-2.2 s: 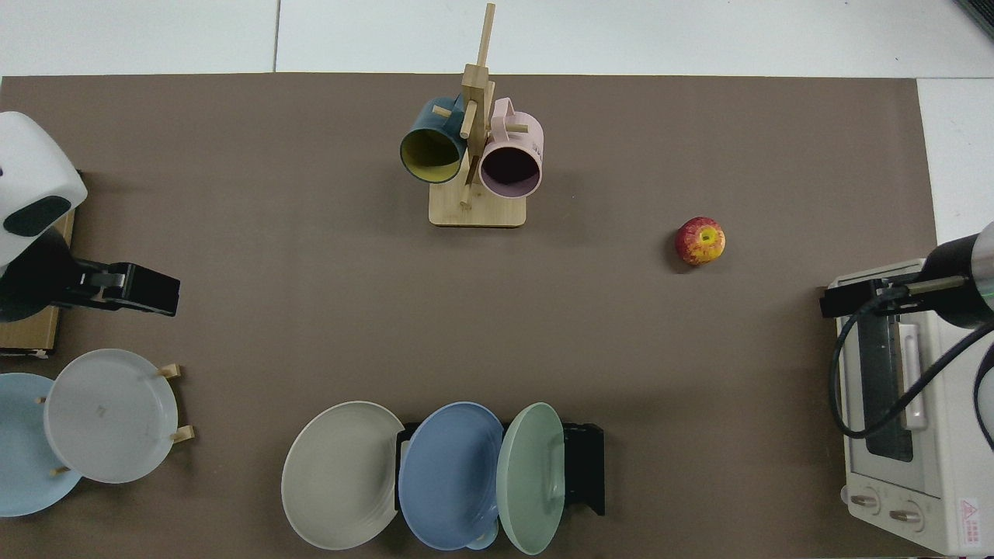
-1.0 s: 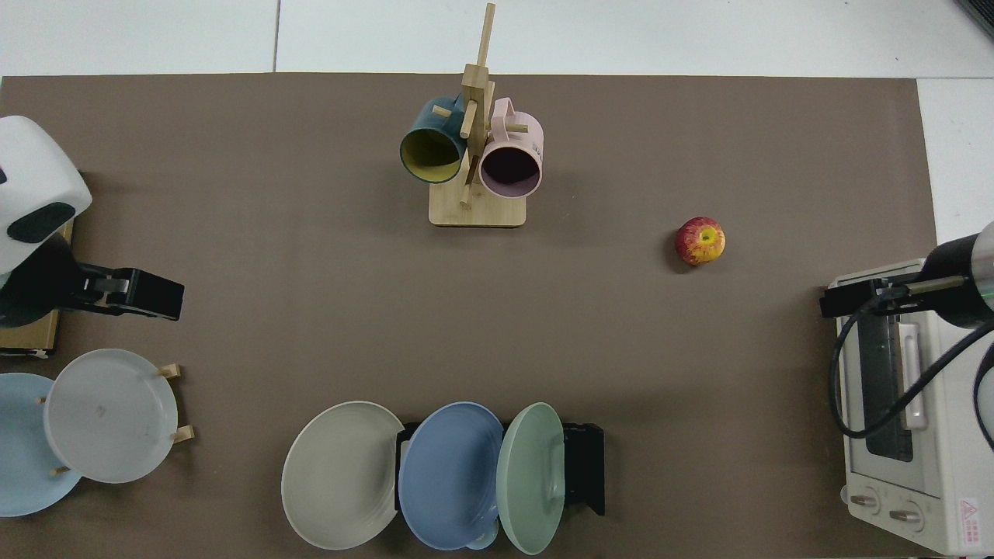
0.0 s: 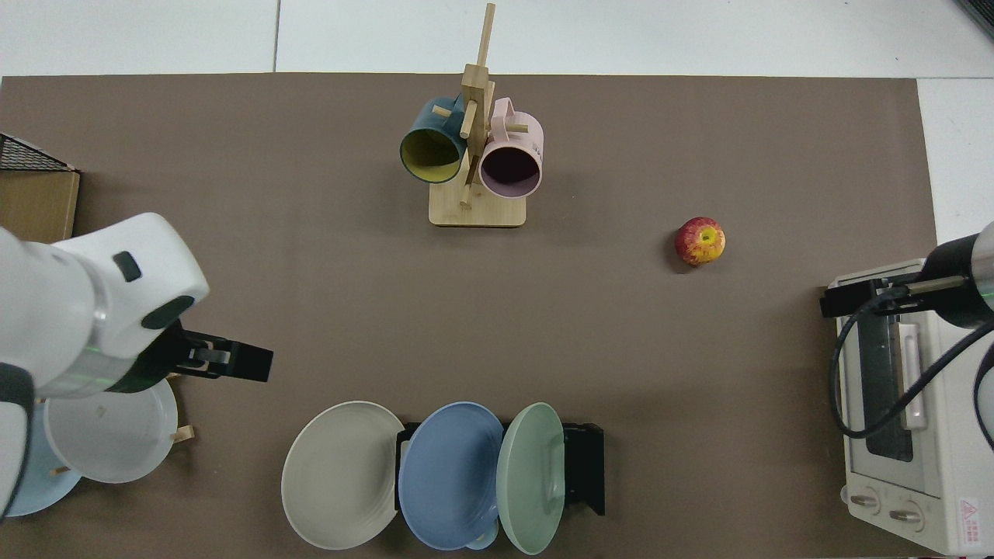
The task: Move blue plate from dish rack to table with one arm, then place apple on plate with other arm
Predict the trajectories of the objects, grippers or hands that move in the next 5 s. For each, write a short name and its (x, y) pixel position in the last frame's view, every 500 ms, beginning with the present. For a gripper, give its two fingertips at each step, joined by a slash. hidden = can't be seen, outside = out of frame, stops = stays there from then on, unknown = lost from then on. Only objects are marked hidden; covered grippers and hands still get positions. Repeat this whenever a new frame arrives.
blue plate: (452, 475) (452, 475) (452, 475) (452, 475) (450, 480) (441, 472) (408, 404) (392, 336) (416, 315) (450, 319) (475, 333)
robot's left gripper: (360, 404)/(287, 387) (439, 456)/(375, 438) (450, 458)/(390, 440) (447, 465)/(407, 457) (434, 464)/(423, 462) (415, 466)/(405, 465) (358, 366)/(348, 366) (365, 310)/(357, 312) (389, 292)/(382, 295) (432, 319)/(424, 321) (440, 320)/(417, 323)
robot's right gripper: (908, 302)/(829, 310) (908, 302)/(829, 310) (908, 302)/(829, 310) (908, 302)/(829, 310) (908, 302)/(829, 310) (908, 302)/(829, 310) (908, 302)/(829, 310) (908, 302)/(829, 310) (913, 298)/(834, 304) (852, 241)/(781, 248) (759, 219)/(701, 228)

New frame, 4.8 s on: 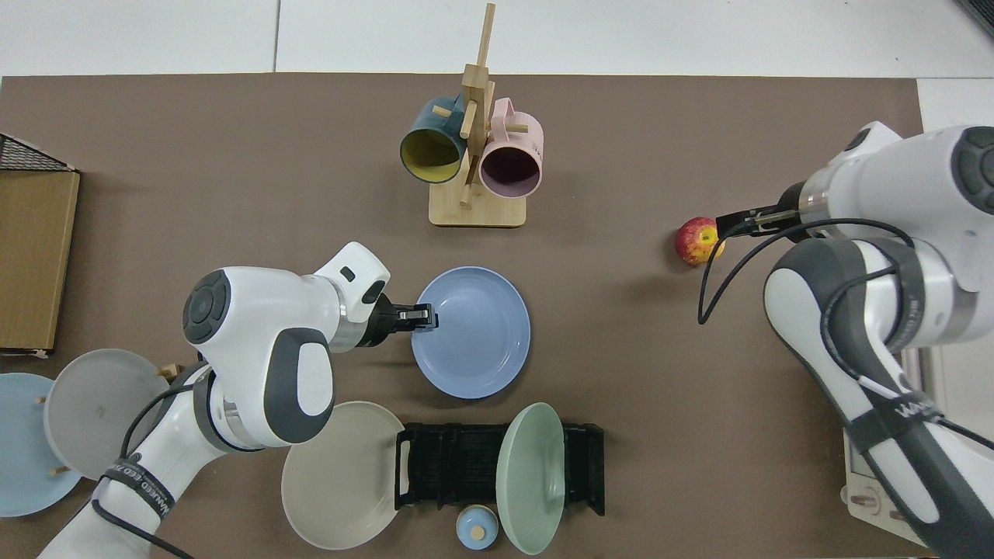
red-yellow apple: (700, 241) (700, 241) (700, 241) (700, 241) (700, 241) (701, 238) (692, 235) (629, 261) (573, 287) hidden hidden
robot's left gripper: (437, 321)/(424, 323) (434, 314)/(411, 317) (317, 321)/(281, 319) (245, 312)/(152, 303) (236, 298)/(143, 286) (226, 295)/(131, 283) (221, 293)/(127, 284) (211, 294)/(115, 285) (197, 292)/(100, 286) stops
robot's right gripper: (787, 222)/(726, 230) (744, 222)/(689, 229) (731, 225)/(679, 229) (725, 228)/(674, 232) (722, 233)/(672, 237) (713, 235)/(675, 238) (712, 218)/(672, 224) (627, 257)/(581, 265) (533, 307)/(487, 316) (495, 328)/(452, 339) (491, 335)/(451, 346)

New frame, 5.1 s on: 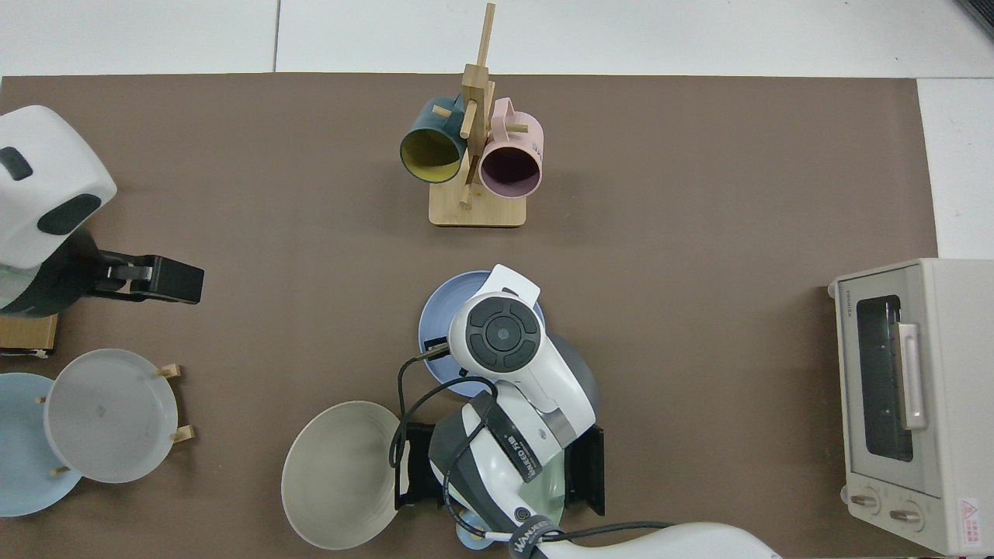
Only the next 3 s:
robot's right gripper: (491, 335)/(450, 346) (497, 336)/(457, 347) (504, 329)/(449, 343) (613, 261)/(551, 270) (765, 265)/(695, 274) (897, 298)/(820, 309) (900, 300)/(823, 311)

